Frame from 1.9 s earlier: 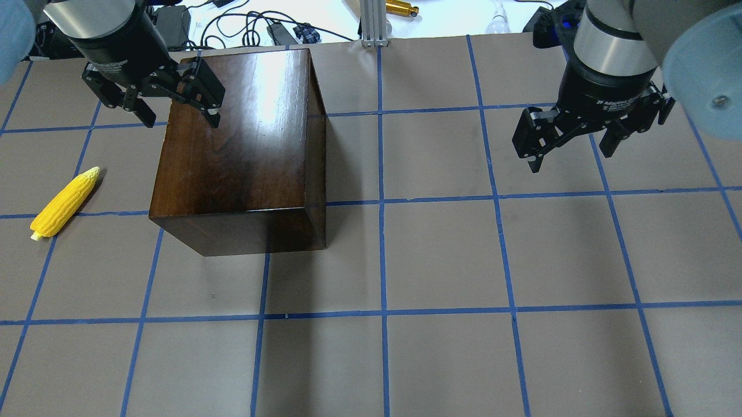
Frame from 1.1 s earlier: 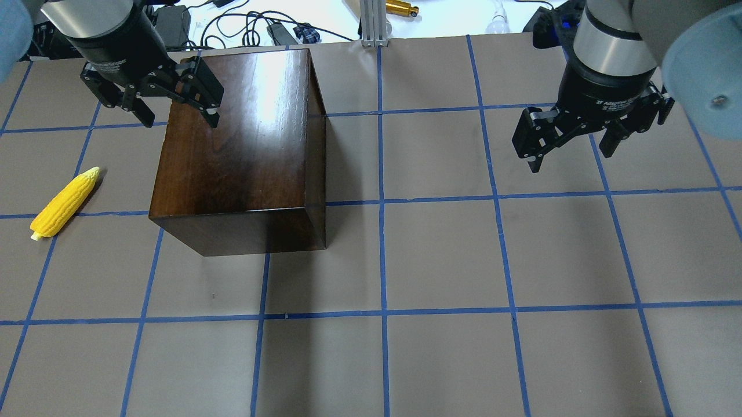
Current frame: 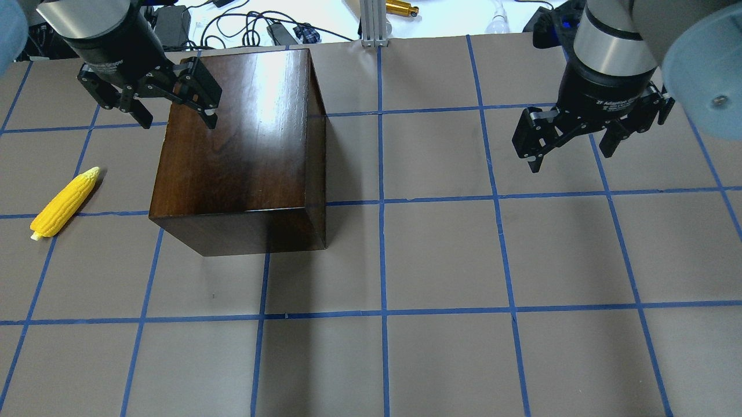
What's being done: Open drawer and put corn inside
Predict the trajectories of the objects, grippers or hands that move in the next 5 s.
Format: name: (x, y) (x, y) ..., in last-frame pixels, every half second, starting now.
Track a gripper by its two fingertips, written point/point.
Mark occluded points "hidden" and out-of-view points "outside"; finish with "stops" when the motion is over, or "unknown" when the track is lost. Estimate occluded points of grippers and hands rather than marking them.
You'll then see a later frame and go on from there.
robot's left gripper: (152, 122)/(210, 121) (145, 121)/(202, 118) (85, 128)/(141, 118) (49, 136)/(100, 129) (62, 145)/(106, 140) (97, 152)/(133, 141) (123, 161)/(154, 147) (134, 169)/(164, 154) (140, 173)/(169, 159) stops

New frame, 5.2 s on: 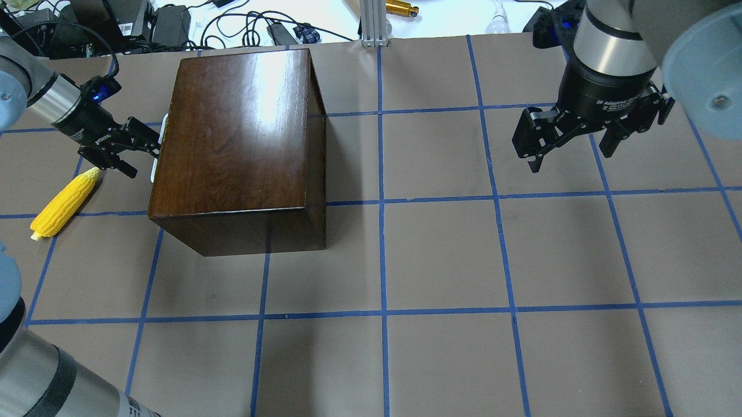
wooden drawer with white handle: (216, 145) (209, 147) (203, 149) (189, 152) (177, 154) (166, 155) (160, 156) stops
robot's left gripper: (137, 173)/(166, 160) (128, 175)/(157, 161) (120, 177)/(148, 163) (101, 181)/(131, 169) (91, 184)/(120, 172) (79, 186)/(109, 174) (69, 185)/(99, 174) (64, 183)/(95, 172) (38, 173)/(73, 165) (14, 174)/(52, 175) (16, 188)/(53, 191)

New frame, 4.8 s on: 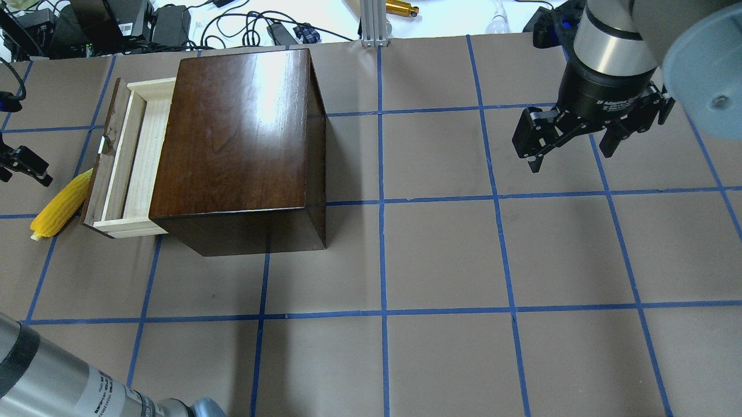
yellow corn cob: (65, 203) (65, 203) (65, 203) (65, 203) (64, 202) (59, 197) (54, 192) (49, 186) (46, 165) (49, 116) (89, 120)
robot's left gripper: (11, 179)/(48, 183) (24, 197)/(60, 199) (41, 209)/(75, 211) (46, 214)/(80, 215) (49, 214)/(79, 215) (62, 215)/(70, 215) (65, 215)/(67, 215) (63, 213)/(65, 213) (47, 184)/(49, 185) (62, 144)/(64, 144) (114, 138)/(116, 138)

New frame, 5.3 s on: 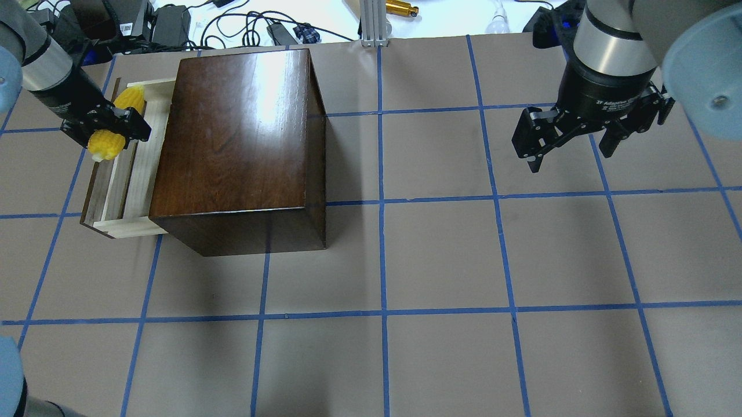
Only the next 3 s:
yellow corn cob: (117, 124) (124, 133) (141, 160) stops
robot's left gripper: (131, 151)/(133, 150) (126, 155)/(143, 152) (109, 152)/(150, 145) (95, 145)/(140, 138) (102, 128)/(155, 119) (170, 133)/(227, 126) (179, 130)/(237, 125)

